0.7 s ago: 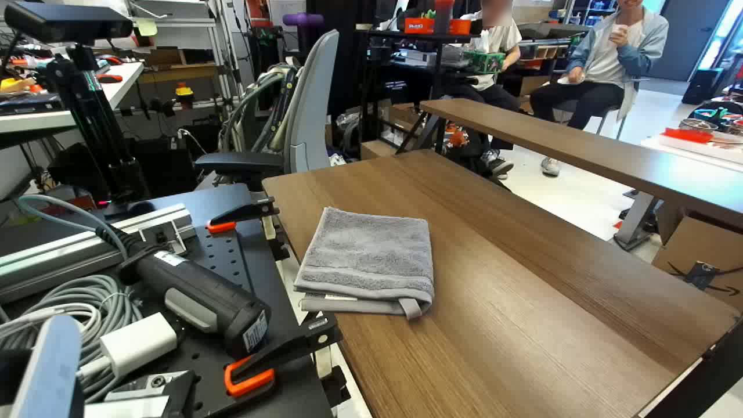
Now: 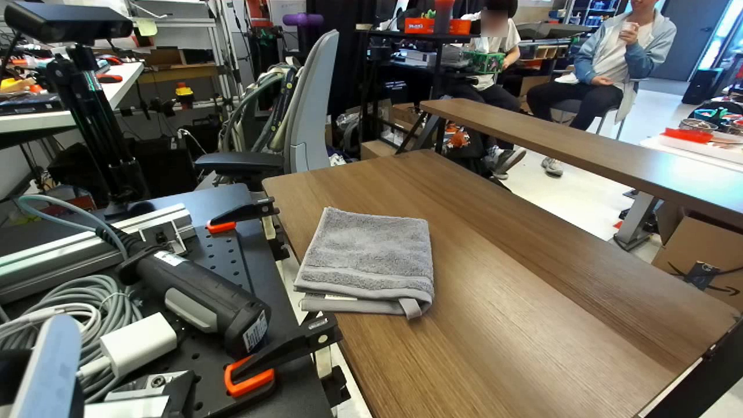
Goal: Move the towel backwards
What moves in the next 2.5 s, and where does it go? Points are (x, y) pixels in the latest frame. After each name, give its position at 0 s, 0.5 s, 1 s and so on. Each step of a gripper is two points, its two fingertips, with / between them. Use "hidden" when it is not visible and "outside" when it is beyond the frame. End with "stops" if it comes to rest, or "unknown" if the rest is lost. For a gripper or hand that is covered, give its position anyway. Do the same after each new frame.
gray folded towel: (367, 262) (367, 262) (367, 262) (372, 263) (430, 269) (488, 276)
black robot gripper: outside (323, 120)/(378, 147) (319, 178)/(366, 207) (318, 259)/(353, 290) (373, 262)/(408, 293) (427, 265)/(462, 296)

